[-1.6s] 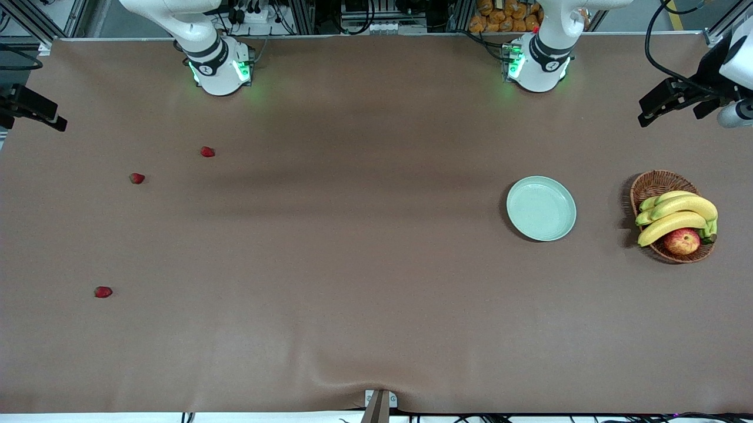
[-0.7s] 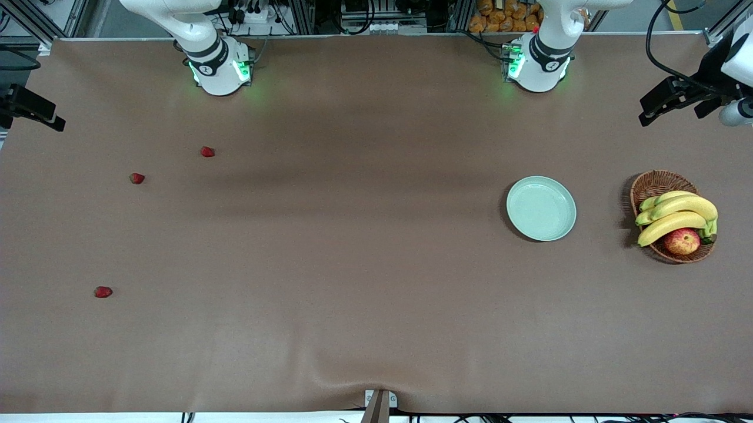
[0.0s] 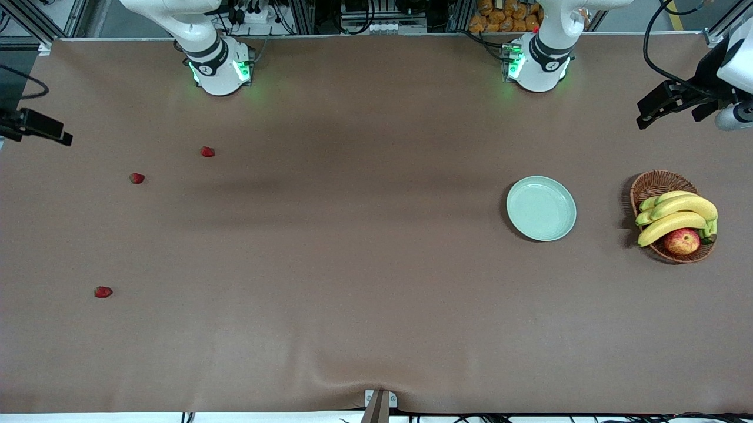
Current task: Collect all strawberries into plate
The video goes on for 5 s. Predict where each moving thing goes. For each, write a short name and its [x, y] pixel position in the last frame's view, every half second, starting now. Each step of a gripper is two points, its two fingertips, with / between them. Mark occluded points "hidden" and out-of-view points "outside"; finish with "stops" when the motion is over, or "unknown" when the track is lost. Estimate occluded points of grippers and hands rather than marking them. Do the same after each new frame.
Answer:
robot's left gripper: [641, 126]/[691, 118] [639, 132]/[689, 124] [637, 135]/[688, 127] [635, 140]/[684, 133] [628, 151]/[677, 143] [619, 154]/[667, 147] [618, 154]/[666, 148] [618, 154]/[666, 148] [618, 155]/[666, 149] [616, 158]/[664, 152] [608, 165]/[655, 159]
robot's right gripper: [24, 138]/[70, 142] [46, 164]/[84, 172] [79, 165]/[111, 174] [106, 165]/[132, 175] [115, 169]/[139, 176] [117, 170]/[141, 177] [129, 173]/[138, 175] [124, 183]/[133, 184] [161, 222]/[171, 220] [226, 246]/[237, 241] [315, 252]/[324, 246]

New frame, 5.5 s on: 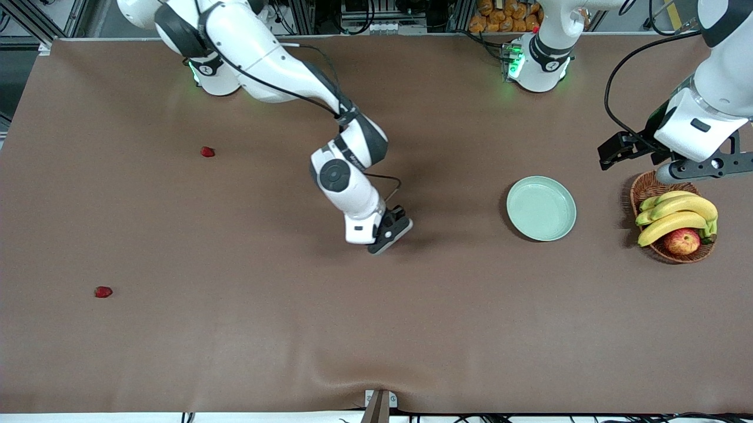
robot's left gripper: [604, 167]/[651, 161] [592, 172]/[639, 166] [542, 195]/[585, 188] [463, 222]/[501, 214] [399, 236]/[435, 238] [395, 232]/[426, 241] [394, 229]/[424, 237] [389, 230]/[415, 236] [395, 234]/[411, 237] [421, 238]/[431, 240] [487, 231]/[500, 230]
robot's right gripper: [389, 241]/[397, 235] [402, 240]/[417, 227] [354, 247]/[381, 228] [270, 205]/[300, 190] [216, 179]/[246, 169] [203, 162]/[231, 155] [190, 160]/[216, 152] [186, 155]/[211, 147] [187, 153]/[212, 145] [188, 153]/[212, 145] [193, 151]/[211, 146]

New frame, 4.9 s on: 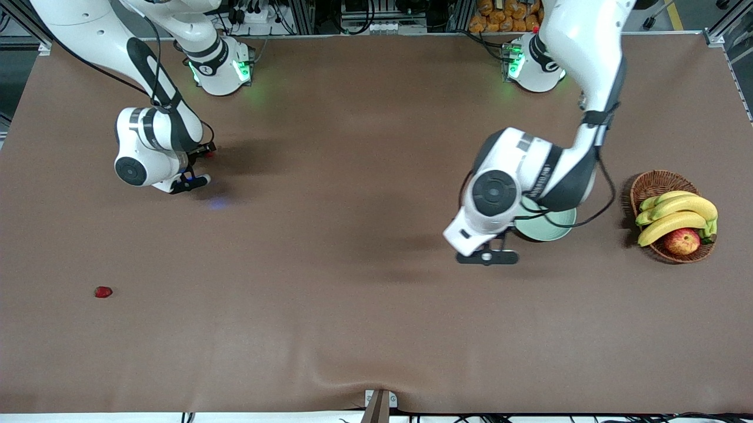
red strawberry: [207, 152] hidden [204, 162] [212, 202] hidden hidden hidden hidden [371, 247] stops
robot's left gripper: [475, 232]/[487, 232] [518, 221]/[529, 219] [527, 219]/[539, 216] [526, 223]/[555, 216] [511, 228]/[546, 220] [463, 232]/[496, 220] [442, 240]/[471, 224] [442, 244]/[469, 224] [407, 256]/[427, 231] [372, 266]/[386, 241] [365, 263]/[377, 242]
robot's right gripper: [193, 151]/[211, 146] [201, 150]/[210, 147] [199, 159]/[208, 156] [206, 204]/[217, 199] [253, 232]/[263, 225] [326, 255]/[335, 248] [356, 256]/[365, 248] [343, 267]/[368, 247] [248, 277]/[280, 263] [143, 287]/[176, 277] [103, 282]/[135, 268]

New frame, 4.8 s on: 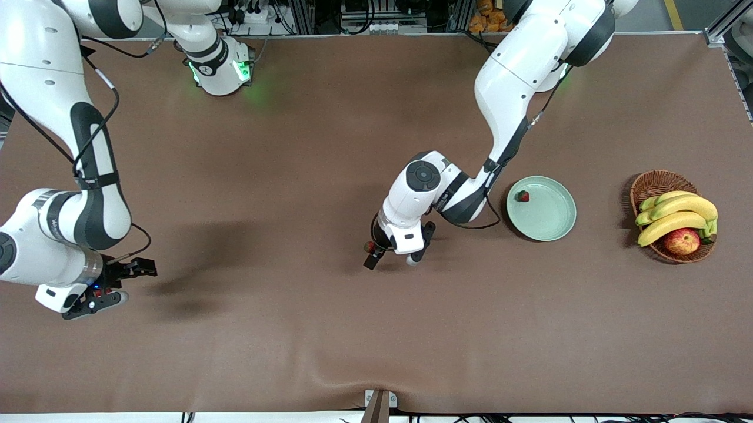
red strawberry: [371, 247] [371, 247] [371, 247] [371, 247] [386, 259] [434, 255] hidden hidden hidden [518, 211] [518, 211]
red strawberry: hidden hidden [104, 291] [104, 291] [104, 291] [104, 291] [104, 292] [105, 301] [129, 311] [196, 312] hidden
robot's left gripper: [368, 266]/[380, 243] [364, 261]/[376, 241] [362, 256]/[372, 240] [363, 252]/[368, 244] [374, 266]/[379, 257] [426, 259]/[434, 249] [493, 235]/[503, 227] [529, 215]/[538, 208] [539, 216]/[548, 207] [539, 233]/[562, 210] [549, 237]/[576, 211]
robot's right gripper: [119, 284]/[152, 273] [81, 284]/[113, 268] [79, 297]/[108, 274] [75, 309]/[101, 281] [80, 312]/[102, 283] [86, 310]/[103, 286] [90, 308]/[104, 288] [94, 305]/[101, 295] [115, 321]/[122, 310] [196, 324]/[200, 312] [295, 296]/[297, 285]

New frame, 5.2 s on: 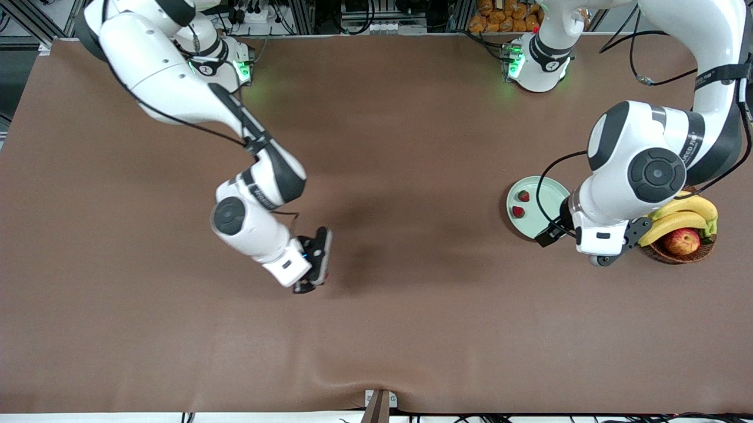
robot's left gripper: [543, 237]/[571, 212] [538, 242]/[568, 217] [527, 238]/[557, 214] [482, 242]/[508, 217] [406, 249]/[427, 223] [378, 252]/[391, 225] [373, 243]/[381, 215] [371, 240]/[378, 213] [370, 237]/[375, 217] [370, 240]/[373, 230] [396, 245]/[401, 234]
robot's right gripper: [321, 283]/[323, 273] [369, 245]/[372, 235] [364, 241]/[372, 226] [333, 249]/[352, 223] [222, 256]/[255, 233] [98, 211]/[141, 197] [59, 175]/[101, 166] [46, 151]/[91, 148] [44, 149]/[91, 146] [28, 148]/[76, 146] [17, 147]/[66, 145]

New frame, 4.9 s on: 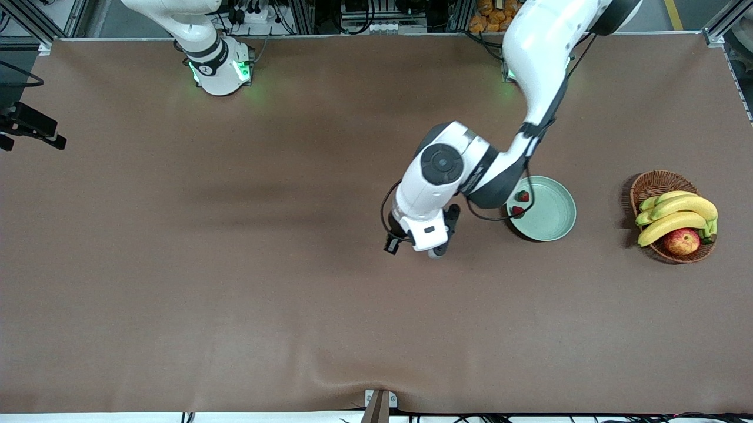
robot's left gripper: [389, 246]/[394, 235] [448, 239]/[457, 229] [531, 215]/[543, 208] [574, 201]/[588, 196] [571, 213]/[583, 208] [549, 223]/[559, 219] [545, 223]/[555, 219] [544, 229]/[570, 218] [592, 209]/[630, 192] [611, 182]/[656, 169] [640, 159]/[692, 155]

